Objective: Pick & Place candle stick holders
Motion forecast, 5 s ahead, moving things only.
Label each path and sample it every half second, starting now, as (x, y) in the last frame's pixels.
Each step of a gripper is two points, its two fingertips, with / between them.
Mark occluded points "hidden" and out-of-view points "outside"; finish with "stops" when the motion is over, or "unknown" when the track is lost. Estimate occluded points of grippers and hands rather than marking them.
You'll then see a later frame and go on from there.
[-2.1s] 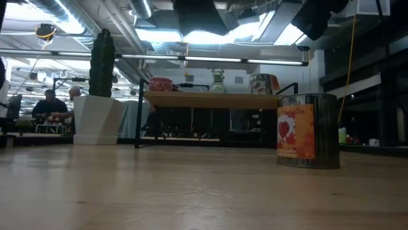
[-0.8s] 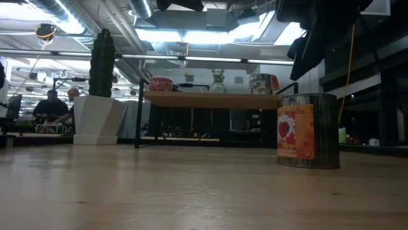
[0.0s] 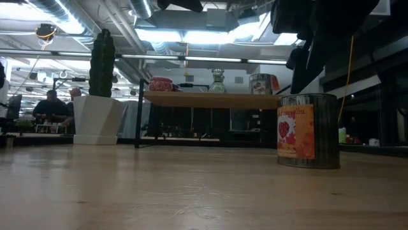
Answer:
metal candle tin with orange label: (309, 132) (309, 132) (309, 132) (309, 132) (309, 132) (309, 131) (312, 131) (313, 131) (313, 131) (312, 130) (300, 110)
robot's left gripper: (201, 11)/(201, 11) (201, 11)/(201, 11) (201, 12)/(201, 12) (201, 12)/(201, 12) (201, 12)/(201, 12) (202, 11)/(202, 11) (202, 11)/(202, 11) (201, 11)/(201, 11) (202, 11)/(202, 11) (202, 10)/(202, 10) outside
robot's right gripper: (309, 73)/(294, 95) (305, 69)/(286, 93) (310, 72)/(288, 95) (310, 76)/(288, 96) (309, 75)/(289, 97) (309, 88)/(288, 105) (322, 96)/(293, 110) (325, 107)/(293, 118) (325, 108)/(294, 119) (324, 108)/(295, 119) (308, 89)/(287, 100)

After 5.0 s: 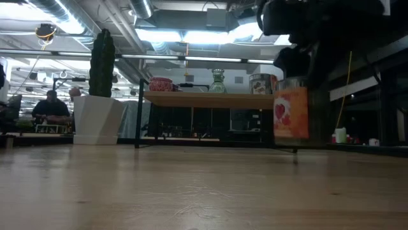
metal candle tin with orange label: (302, 112) (284, 80) (267, 61) (263, 57) (268, 65) (270, 73) (268, 79) stops
robot's right gripper: (310, 90)/(288, 102) (285, 62)/(277, 78) (261, 42)/(265, 58) (255, 41)/(264, 53) (258, 53)/(271, 61) (261, 61)/(275, 68) (258, 72)/(273, 76) stops

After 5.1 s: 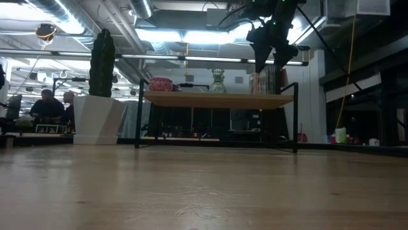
robot's right gripper: (257, 73)/(273, 77) (259, 70)/(275, 74) (254, 48)/(269, 56) (262, 37)/(273, 49) (262, 24)/(269, 38) (263, 24)/(264, 28) (273, 13)/(273, 16) outside outside (298, 11)/(297, 11) (295, 25)/(294, 25)

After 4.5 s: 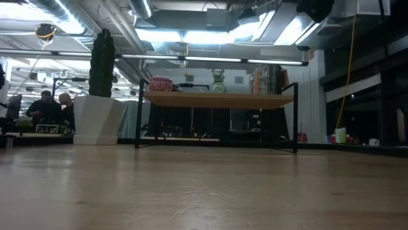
robot's right gripper: (298, 11)/(297, 11) (295, 25)/(294, 25) (294, 23)/(293, 24) (294, 24)/(294, 25) (296, 26)/(296, 27) (296, 26)/(296, 27) (296, 26)/(296, 27) (296, 26)/(296, 27) (296, 26)/(296, 27) (297, 28)/(297, 28) (301, 32)/(301, 33)

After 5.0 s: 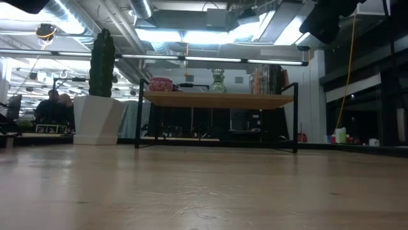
ribbed glass candlestick holder: hidden hidden hidden hidden hidden hidden hidden hidden (57, 34) (117, 49) (163, 48)
robot's left gripper: outside outside outside outside outside outside outside outside (37, 7)/outside (122, 35)/(106, 14) (160, 35)/(152, 21)

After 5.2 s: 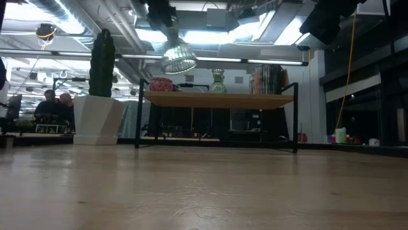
ribbed glass candlestick holder: (177, 49) (190, 52) (195, 61) (194, 73) (194, 77) (193, 77) (185, 76) stops
robot's left gripper: (170, 38)/(167, 26) (184, 42)/(186, 34) (191, 48)/(194, 42) (190, 68)/(195, 64) (190, 68)/(194, 64) (190, 68)/(194, 64) (191, 68)/(196, 64) (190, 68)/(195, 65) (198, 59)/(204, 54) (188, 40)/(192, 33) (176, 43)/(177, 40)
robot's right gripper: (301, 33)/(301, 33) (291, 26)/(290, 27) stops

